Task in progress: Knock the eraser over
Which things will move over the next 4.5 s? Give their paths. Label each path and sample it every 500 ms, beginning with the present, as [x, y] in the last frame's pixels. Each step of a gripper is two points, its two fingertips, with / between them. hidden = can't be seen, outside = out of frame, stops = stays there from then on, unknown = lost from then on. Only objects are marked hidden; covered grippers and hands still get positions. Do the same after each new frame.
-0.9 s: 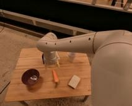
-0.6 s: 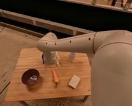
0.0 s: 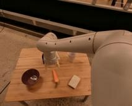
black eraser: [44, 58] [44, 58] [44, 58] [44, 58] [44, 58] [44, 58] [44, 58] [44, 58] [41, 59] [37, 61]
robot's right gripper: [47, 70]/[60, 68] [47, 70]/[60, 68] [47, 70]/[60, 68] [49, 68]/[62, 67] [50, 65]/[61, 63] [51, 62]/[62, 61] [51, 59]/[61, 58] [48, 58]/[58, 57] [43, 58]/[53, 56] [39, 57]/[49, 54]

